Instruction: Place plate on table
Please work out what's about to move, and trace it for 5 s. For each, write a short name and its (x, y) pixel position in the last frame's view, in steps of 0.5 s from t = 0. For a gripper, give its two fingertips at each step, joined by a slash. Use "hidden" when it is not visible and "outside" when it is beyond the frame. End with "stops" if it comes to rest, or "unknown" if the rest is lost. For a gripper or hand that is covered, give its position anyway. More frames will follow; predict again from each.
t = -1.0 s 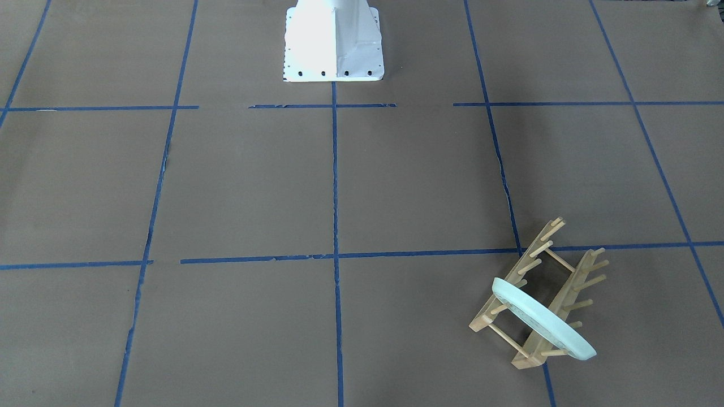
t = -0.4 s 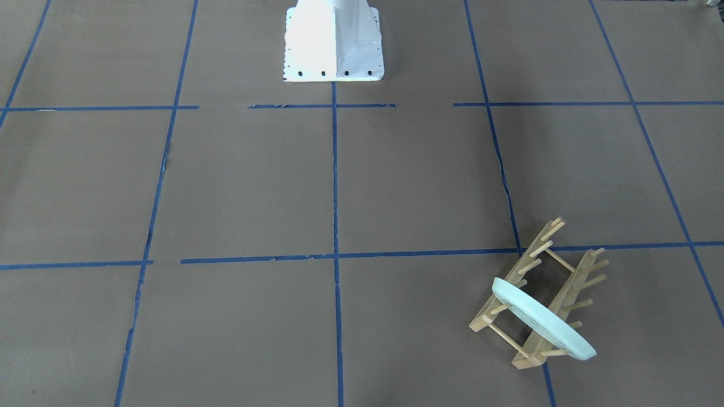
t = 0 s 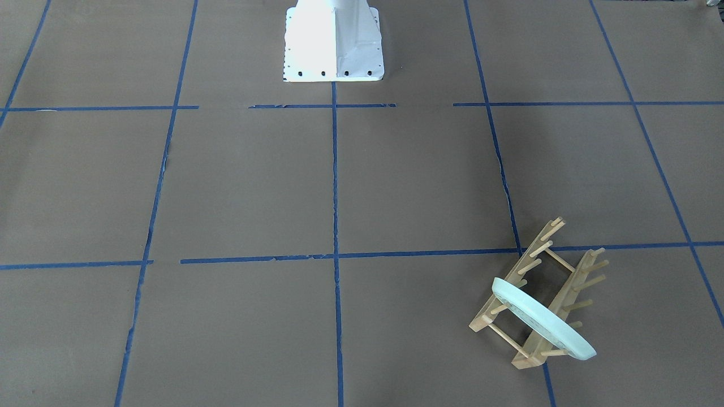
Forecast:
pale blue plate: (544, 319) (544, 319) (544, 319) (544, 319) (544, 319) (544, 319) (546, 319) (552, 318) (542, 303) (505, 263) (468, 226)
robot's left gripper: outside outside (696, 233)/(664, 228) (638, 265)/(639, 282) (581, 299)/(597, 325) (562, 311)/(574, 339) (560, 325)/(569, 345) (564, 336)/(565, 337) (593, 327)/(593, 328) (567, 290)/(568, 291) (448, 248)/(447, 248)

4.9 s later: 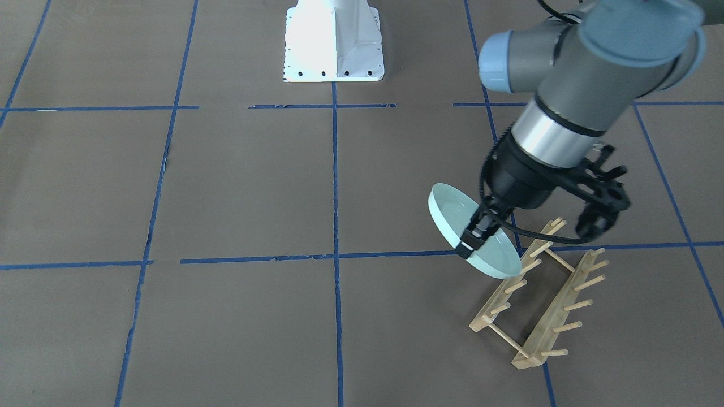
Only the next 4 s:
pale blue plate: (475, 231) (438, 203) (428, 189) stops
robot's left gripper: (469, 255)/(468, 256) (405, 224)/(404, 225) (397, 211)/(396, 211) (406, 197)/(395, 204) (461, 186)/(418, 197) (673, 210)/(617, 205) outside outside outside

